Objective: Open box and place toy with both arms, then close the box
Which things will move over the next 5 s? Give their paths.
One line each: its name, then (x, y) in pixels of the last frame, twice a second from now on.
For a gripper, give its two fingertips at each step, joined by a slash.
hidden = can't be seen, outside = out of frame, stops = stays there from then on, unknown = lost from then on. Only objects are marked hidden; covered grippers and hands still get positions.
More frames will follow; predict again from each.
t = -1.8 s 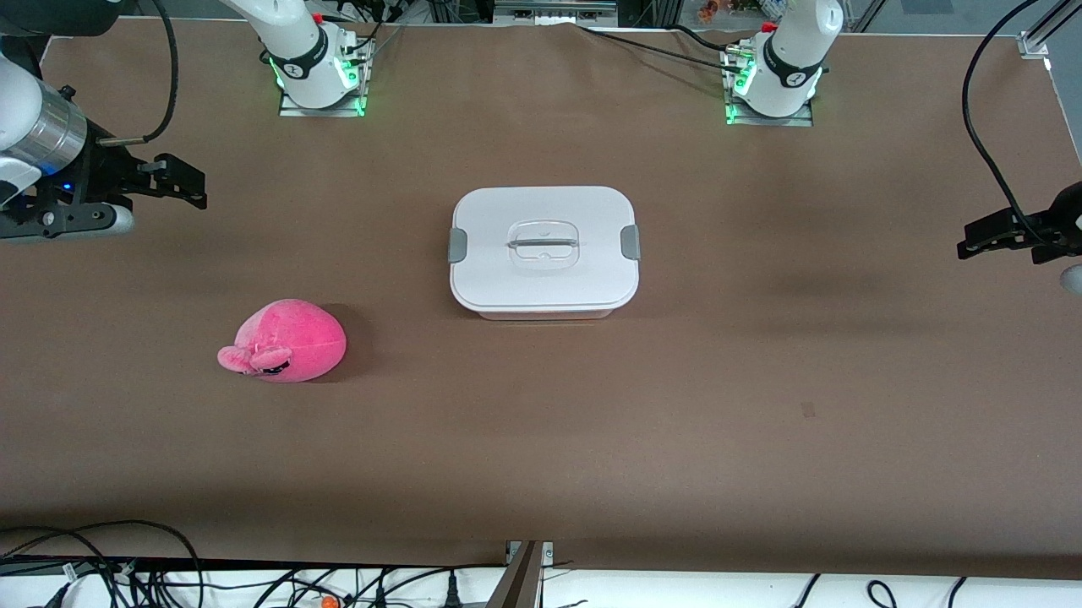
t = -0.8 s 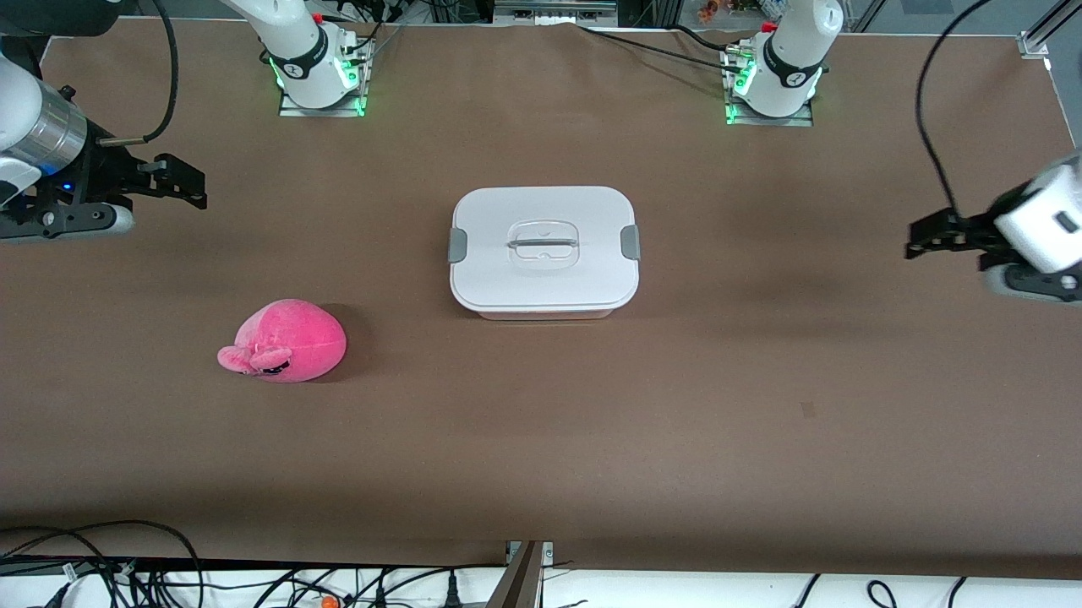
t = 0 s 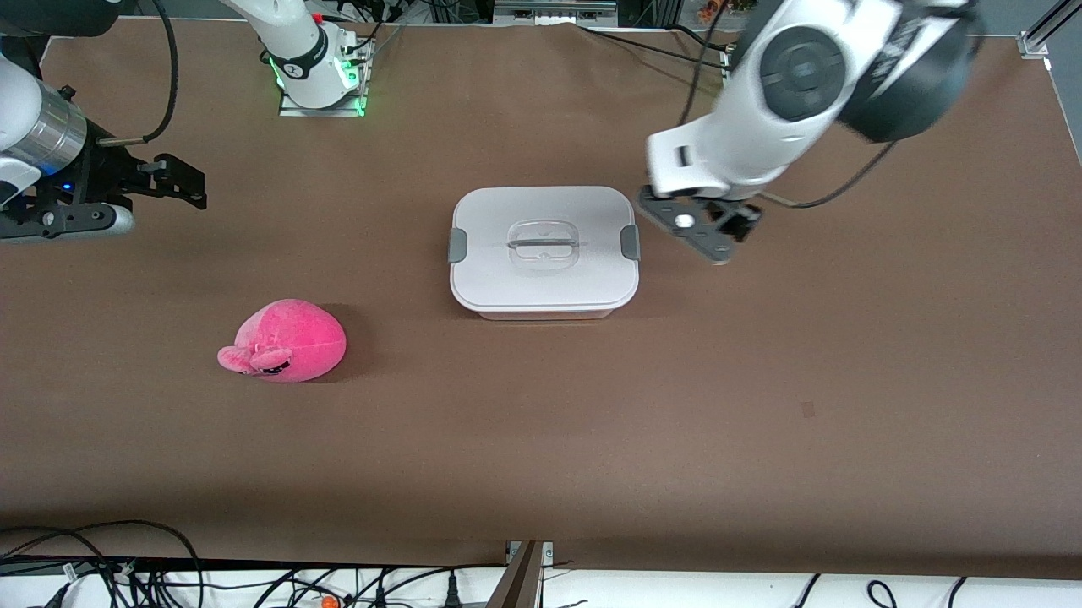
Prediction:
white box lid with grey clips: (544, 248) (544, 248) (544, 248) (544, 248) (544, 248) (544, 249) (548, 249) (607, 259) (737, 286) (853, 303) (946, 309)
robot's left gripper: (663, 194)/(713, 230) (556, 195)/(590, 234) (550, 211)/(569, 255) (549, 233)/(561, 276) (546, 231)/(556, 267) (550, 242)/(551, 247) (550, 240)/(551, 243) (565, 230)/(566, 233) (707, 260)/(709, 264) (908, 295)/(911, 300) (966, 295)/(968, 299)
robot's right gripper: (133, 208)/(201, 203) (133, 208)/(201, 203) (133, 208)/(201, 203) (133, 208)/(201, 203) (133, 209)/(201, 204) (142, 236)/(209, 230) (190, 292)/(249, 286) (209, 322)/(263, 318) (230, 332)/(281, 329) (251, 335)/(278, 333) (263, 337)/(268, 336)

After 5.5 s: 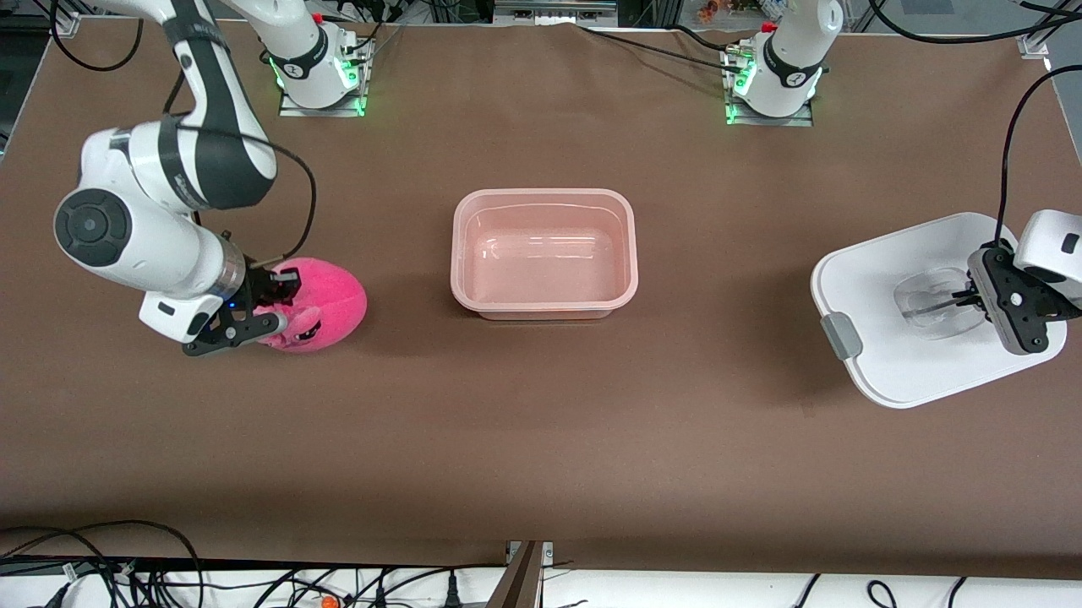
white box lid with grey clips: (938, 311) (930, 311) (930, 311) (929, 311) (927, 311) (925, 311) (925, 311) (920, 310) (887, 305) (854, 299) (794, 289)
pink plush toy: (309, 306) (403, 238) (477, 203) (489, 217) (500, 239) (511, 259) (520, 260) (534, 260) (543, 262) (552, 264) (558, 265)
robot's left gripper: (957, 297)/(959, 302) (949, 298)/(951, 303) (949, 298)/(951, 303) (949, 298)/(951, 303) (949, 298)/(951, 303) (945, 299)/(946, 303) (945, 298)/(946, 303) (945, 298)/(947, 302) (945, 297)/(946, 301) (926, 291)/(927, 295) (797, 285)/(797, 289)
robot's right gripper: (282, 301)/(286, 299) (388, 232)/(392, 229) (477, 192)/(480, 188) (494, 206)/(496, 202) (510, 238)/(512, 234) (515, 249)/(516, 245) (523, 252)/(525, 249) (543, 265)/(553, 246) (542, 294)/(571, 259) (479, 307)/(523, 272) (301, 276)/(364, 252)

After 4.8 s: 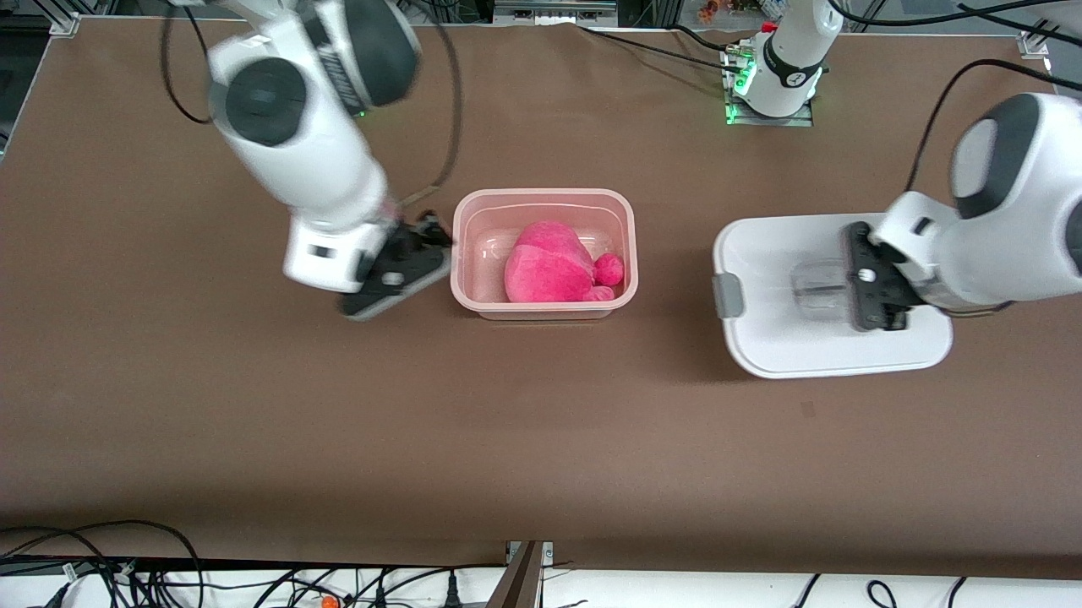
white box lid with grey clips: (832, 296) (720, 277) (608, 258) (549, 250) stops
robot's left gripper: (846, 286)/(846, 291) (679, 268)/(679, 272) (565, 239)/(565, 243) (558, 240)/(558, 244) (551, 240)/(551, 244) (551, 241)/(551, 245) (550, 238)/(552, 256) (588, 257)/(606, 308) (707, 310)/(743, 359) (846, 338)/(906, 383) (963, 308)/(1044, 329)
robot's right gripper: (375, 294)/(432, 264) (207, 225)/(274, 208) (120, 207)/(184, 197) (121, 207)/(187, 203) (116, 211)/(183, 208) (115, 223)/(182, 222) stops

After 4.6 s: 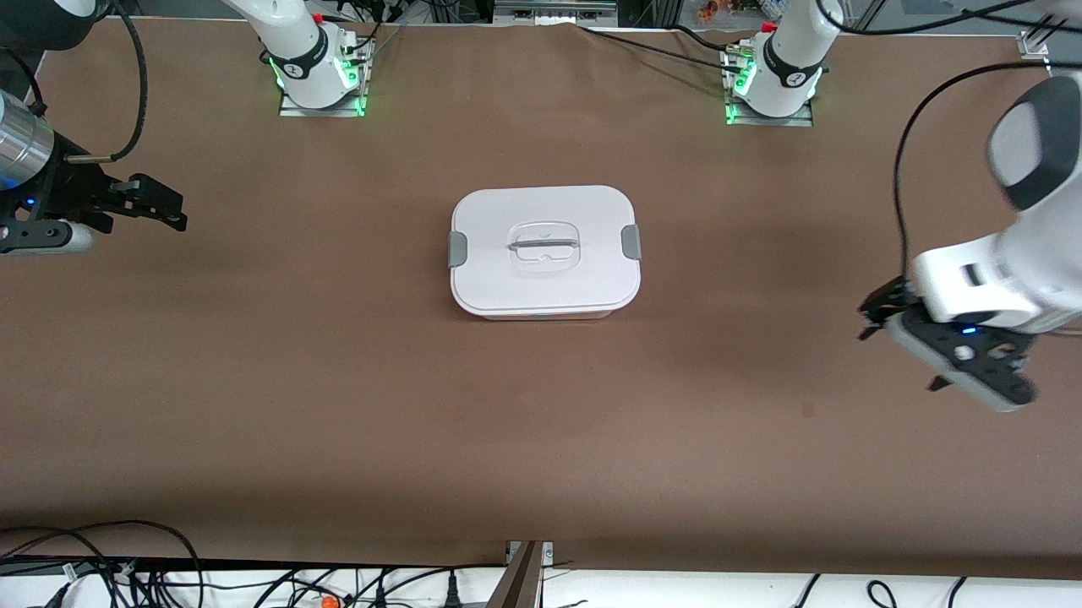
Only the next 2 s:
robot's left gripper: (861, 337)/(925, 382) (968, 304)/(1048, 321) (997, 252)/(1075, 256) (975, 237)/(1046, 236) (971, 242)/(1040, 241)

